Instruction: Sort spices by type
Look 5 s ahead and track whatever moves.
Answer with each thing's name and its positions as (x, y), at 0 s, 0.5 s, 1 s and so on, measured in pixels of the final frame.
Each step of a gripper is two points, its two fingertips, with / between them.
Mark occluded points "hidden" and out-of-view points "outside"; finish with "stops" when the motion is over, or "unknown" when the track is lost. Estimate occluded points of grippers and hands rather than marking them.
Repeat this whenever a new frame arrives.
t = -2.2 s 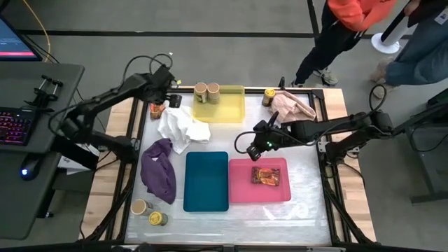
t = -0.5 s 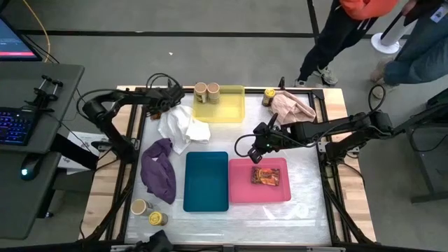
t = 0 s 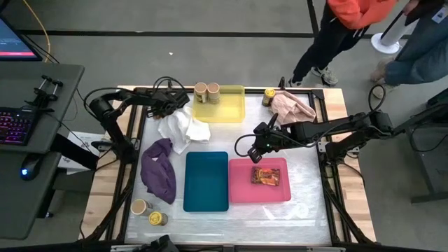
orange spice packet: hidden hidden (173, 84) (208, 122) (246, 165) (258, 178) (258, 176) (255, 173) stops
robot's left gripper: (158, 110)/(165, 108) (162, 107)/(162, 107) (158, 89)/(158, 89) (205, 123)/(205, 123) (239, 165)/(239, 165) (258, 177)/(258, 177) (258, 174)/(259, 174) (257, 169)/(258, 174) (243, 152)/(244, 159) (201, 148)/(201, 148) (167, 184)/(166, 190)
robot's right gripper: (253, 146)/(253, 146) (253, 146)/(253, 146) (253, 142)/(253, 142) (264, 127)/(264, 127) (266, 128)/(266, 128) (269, 125)/(269, 125) (270, 124)/(270, 124) (270, 124)/(270, 124) (269, 130)/(269, 130) (270, 134)/(270, 134) (269, 134)/(269, 134)

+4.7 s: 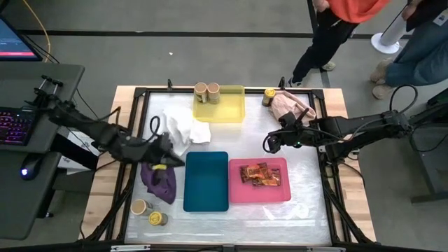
yellow-lidded spice jar: (158, 219) (158, 219) (158, 219) (158, 219) (158, 219) hidden hidden (189, 172) hidden hidden hidden
robot's left gripper: (186, 163)/(186, 164) (157, 193)/(153, 204) (155, 207)/(151, 225) (156, 209)/(154, 227) (159, 209)/(157, 226) (159, 210)/(158, 226) (160, 210)/(160, 220) (193, 150)/(193, 161) (199, 155)/(198, 165) (195, 160)/(194, 169) (196, 158)/(195, 170)

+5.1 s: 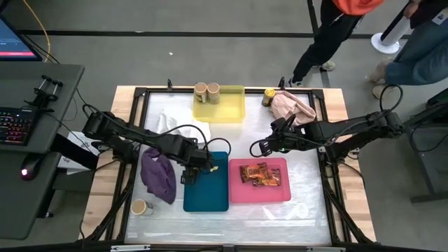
yellow-lidded spice jar: (268, 97) (268, 97) (268, 97) (268, 97) (268, 98) (268, 98) (268, 99) (240, 109) (218, 157) (218, 163) (220, 164)
robot's left gripper: (195, 158)/(194, 171) (195, 145)/(194, 159) (183, 110)/(188, 123) (192, 102)/(198, 110) (192, 88)/(198, 94) (190, 84)/(196, 89) (189, 82)/(196, 89) (188, 81)/(194, 91) (195, 96)/(198, 103) (202, 120)/(206, 129) (204, 125)/(207, 136)
robot's right gripper: (266, 139)/(266, 139) (265, 138)/(265, 138) (258, 109)/(268, 107) (266, 92)/(279, 92) (262, 94)/(274, 93) (262, 94)/(274, 93) (263, 96)/(271, 95) (235, 107)/(241, 102) (214, 161)/(216, 151) (214, 167)/(216, 158) (215, 168)/(216, 158)

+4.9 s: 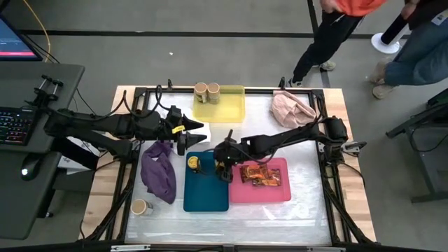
robot's left gripper: (204, 125)/(207, 136) (204, 125)/(207, 136) (204, 125)/(207, 136) (204, 125)/(207, 136) (204, 125)/(207, 136) (196, 124)/(197, 136) (220, 139)/(221, 149) (229, 160)/(229, 160) (224, 164)/(224, 164) (224, 162)/(224, 162) (220, 162)/(220, 162)
robot's right gripper: (215, 169)/(217, 159) (215, 168)/(217, 157) (216, 172)/(217, 162) (215, 169)/(217, 158) (212, 169)/(213, 154) (238, 153)/(238, 138) (261, 144)/(267, 135) (256, 136)/(259, 131) (262, 131)/(262, 131) stops

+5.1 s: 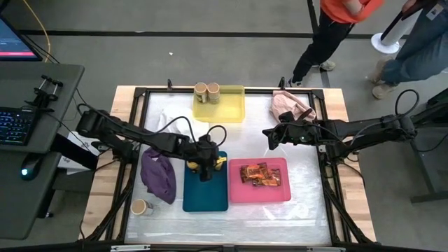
yellow-lidded spice jar: (193, 165) (189, 166) (188, 167) (188, 167) (188, 167) (189, 166) (191, 166) (194, 166) (198, 165) (201, 165) (202, 165)
robot's left gripper: (219, 162)/(219, 162) (213, 163)/(213, 163) (207, 160)/(207, 160) (206, 158)/(206, 158) (176, 162)/(176, 162) (177, 166)/(177, 166) (184, 166)/(184, 166) (188, 167)/(188, 167) (193, 169)/(193, 169) stops

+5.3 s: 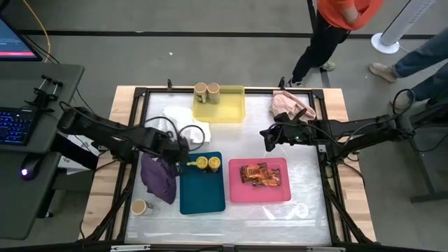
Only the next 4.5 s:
robot's left gripper: (181, 158)/(181, 158) (176, 165)/(176, 165) (183, 159)/(183, 159) (177, 154)/(177, 154) (154, 181)/(154, 184) (142, 190)/(140, 203) (141, 199)/(140, 215) (141, 198)/(140, 213) (142, 197)/(139, 214) (149, 209)/(138, 223)

